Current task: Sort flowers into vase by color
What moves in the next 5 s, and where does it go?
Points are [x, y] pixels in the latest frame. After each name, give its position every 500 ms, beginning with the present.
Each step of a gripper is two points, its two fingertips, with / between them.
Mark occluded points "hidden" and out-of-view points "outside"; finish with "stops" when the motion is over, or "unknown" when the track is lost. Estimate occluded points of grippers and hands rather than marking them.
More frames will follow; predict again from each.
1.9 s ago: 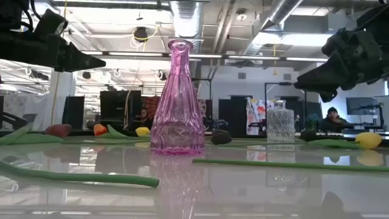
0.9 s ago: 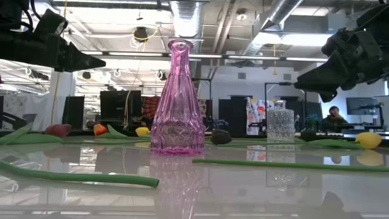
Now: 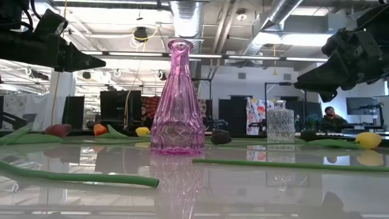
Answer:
dark purple tulip: [284, 138] [284, 138] [284, 138] [284, 138] [284, 138] [284, 138] [284, 138] [282, 135] [271, 121] [261, 107] [240, 76]
robot's right gripper: [297, 81]/[294, 86] [297, 81]/[294, 87] [297, 82]/[293, 86] [293, 47]/[289, 51] [299, 2]/[295, 12] [252, 23]/[254, 29] [252, 84]/[258, 87] [254, 123]/[258, 123] [267, 145]/[269, 142] [257, 125]/[257, 125] [228, 65]/[228, 65]

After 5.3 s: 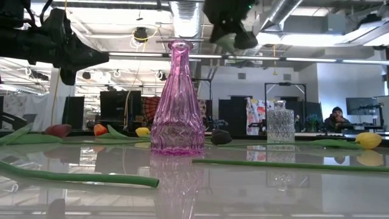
dark purple tulip: [219, 42] [222, 3] [209, 6] [210, 9] [209, 12] [203, 13] [195, 22] [191, 29] [188, 35] stops
robot's left gripper: [109, 59]/[109, 59] [109, 64]/[109, 64] [109, 63]/[109, 63] [109, 64]/[109, 64] [108, 64]/[108, 64] [108, 65]/[108, 65] [108, 65]/[108, 65] [108, 66]/[108, 66] [108, 67]/[108, 67] [108, 69]/[108, 69] [106, 74]/[106, 74]
robot's right gripper: [211, 38]/[211, 38] outside outside [212, 6]/[212, 6] [211, 8]/[211, 8] [209, 10]/[207, 8] outside [201, 3]/outside [203, 5]/outside outside outside

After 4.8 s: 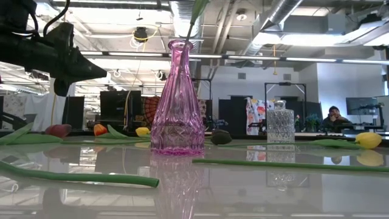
dark purple tulip: [162, 141] [162, 141] [162, 141] [162, 141] [162, 141] [162, 141] [162, 141] [165, 140] [170, 84] [104, 16] [98, 18]
robot's left gripper: [107, 74]/[107, 74] [107, 72]/[107, 72] [118, 72]/[118, 69] [148, 104]/[149, 103] [155, 148]/[156, 151] [165, 123]/[167, 124] [156, 141]/[156, 142] [151, 152]/[151, 152] [169, 91]/[169, 91] outside outside
robot's right gripper: outside outside/[272, 3] [245, 34]/[247, 45] [241, 48]/[243, 57] [246, 54]/[247, 62] [247, 55]/[247, 63] [248, 57]/[249, 65] [248, 57]/[249, 65] [253, 55]/[252, 64] [248, 32]/[245, 45] outside

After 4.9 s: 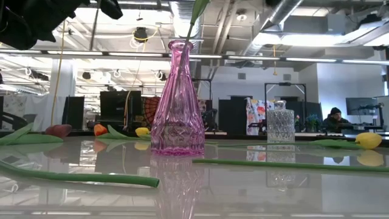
dark purple tulip: [95, 18] [111, 16] [125, 16] [137, 16] [148, 11] [169, 7] [186, 15] [189, 23] [188, 30] [188, 37] [188, 38]
robot's left gripper: outside outside outside outside outside [161, 9]/[155, 2] [159, 21]/[153, 16] [158, 23]/[152, 18] [158, 24]/[151, 19] [160, 28]/[155, 24] [140, 43]/[134, 38]

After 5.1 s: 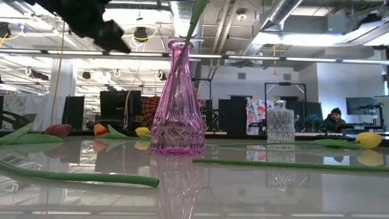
red tulip: [27, 136] [27, 136] [27, 136] [38, 136] [50, 137] [63, 137] [62, 137] [62, 137] [62, 137] [62, 137] [81, 119]
red tulip: [55, 176] [55, 176] [55, 176] [60, 171] [66, 166] [72, 160] [66, 176] stops
robot's left gripper: [130, 52]/[124, 47] [83, 95]/[84, 91] [20, 107]/[25, 105] outside outside [37, 134]/[37, 134] [92, 87]/[92, 87] [53, 133]/[55, 134] [37, 137]/[47, 140] [25, 134]/[32, 138] [16, 149]/[21, 152]
robot's right gripper: outside outside [289, 5]/[270, 28] [310, 25]/[284, 45] [363, 40]/[320, 59] outside/[354, 77] [381, 64]/[329, 78] [366, 57]/[319, 72] [354, 55]/[311, 70] [338, 60]/[302, 73] [340, 59]/[304, 73]

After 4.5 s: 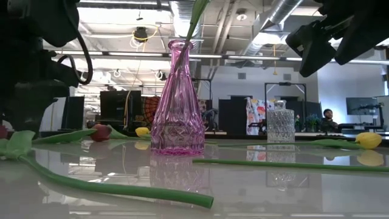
red tulip: [62, 137] [81, 119] [99, 100] [121, 77] [144, 52] [167, 26] [177, 19] [178, 24] [177, 28] [175, 31] [174, 33]
robot's left gripper: [25, 134]/[32, 138] [16, 149]/[21, 152] [76, 126]/[76, 126] [144, 17]/[144, 17] outside outside outside outside outside [115, 18]/[108, 0] [86, 81]/[69, 72]

